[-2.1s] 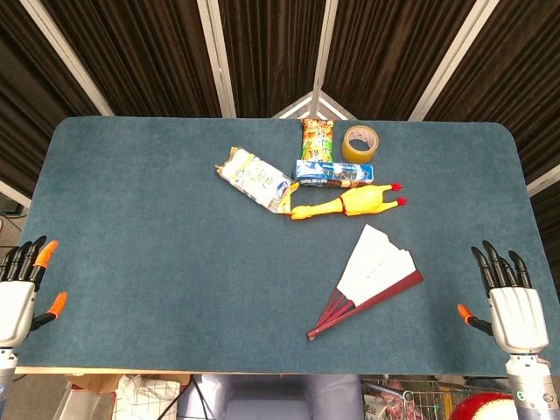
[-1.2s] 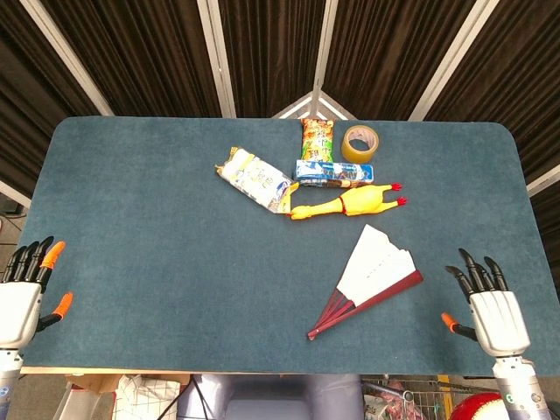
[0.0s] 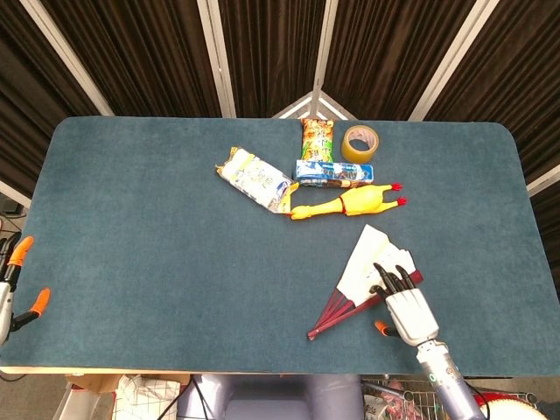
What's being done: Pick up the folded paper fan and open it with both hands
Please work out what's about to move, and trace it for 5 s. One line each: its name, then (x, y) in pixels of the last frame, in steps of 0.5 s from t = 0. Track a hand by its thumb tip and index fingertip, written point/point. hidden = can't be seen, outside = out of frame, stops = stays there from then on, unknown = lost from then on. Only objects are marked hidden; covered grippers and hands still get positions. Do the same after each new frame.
folding paper fan: (369, 276) (369, 276) (369, 276) (371, 276) (379, 272) (371, 249) (333, 229) (271, 247) (205, 284) stops
left robot hand: (46, 290)/(32, 237) (56, 291)/(42, 239) (56, 291)/(43, 239) (58, 291)/(46, 239) (59, 291)/(47, 240) (64, 291)/(54, 240) (80, 285)/(71, 234) (108, 281)/(100, 228) (137, 279)/(134, 224) (158, 290)/(160, 238) (172, 290)/(181, 245)
right robot hand: (376, 323)/(370, 291) (373, 317)/(370, 293) (368, 313)/(367, 296) (366, 307)/(367, 297) (370, 297)/(371, 290) (360, 269)/(360, 261) (326, 243)/(326, 234) (269, 261)/(263, 250) (208, 300)/(193, 287) (202, 298)/(189, 284) (199, 301)/(188, 286)

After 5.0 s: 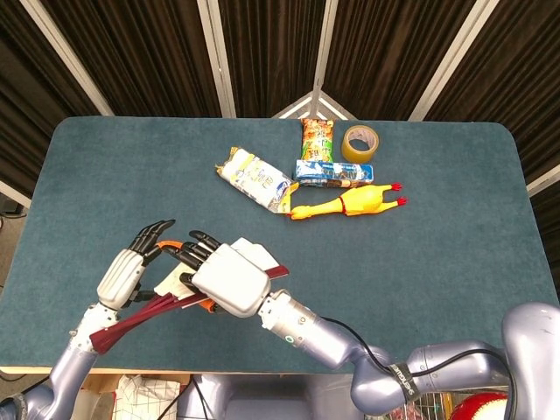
folding paper fan: (203, 283) (206, 283) (221, 271) (229, 267) (225, 274) (224, 277) (228, 271) (232, 253) (242, 228) (257, 213) (270, 217)
left robot hand: (173, 290)/(182, 246) (177, 282)/(185, 261) (174, 260)/(176, 255) (177, 262)/(184, 232) (190, 273)/(203, 223) (205, 274)/(220, 234) (203, 275)/(215, 256) (190, 267)/(197, 245) (171, 252)/(175, 231) (158, 245)/(162, 224) (170, 246)/(174, 223)
right robot hand: (199, 301)/(188, 286) (204, 298)/(196, 285) (220, 285)/(216, 274) (226, 280)/(225, 270) (222, 286)/(219, 276) (224, 289)/(220, 279) (235, 283)/(232, 273) (258, 268)/(256, 256) (293, 244)/(291, 233) (323, 229)/(323, 218) (344, 226)/(342, 212)

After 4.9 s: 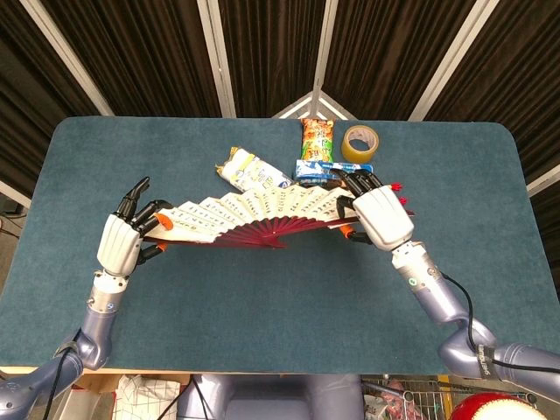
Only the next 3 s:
folding paper fan: (270, 217) (273, 217) (281, 229) (339, 218) (336, 225) (332, 233) (329, 239)
left robot hand: (167, 245)/(171, 228) (183, 248)/(189, 204) (180, 267)/(180, 213) (147, 257)/(141, 212) (112, 269)/(104, 221) (78, 281)/(66, 231) (50, 291)/(37, 239)
right robot hand: (340, 226)/(341, 216) (361, 225)/(347, 193) (370, 229)/(357, 177) (403, 221)/(388, 169) (419, 250)/(412, 198) (436, 279)/(436, 227) (449, 303)/(455, 250)

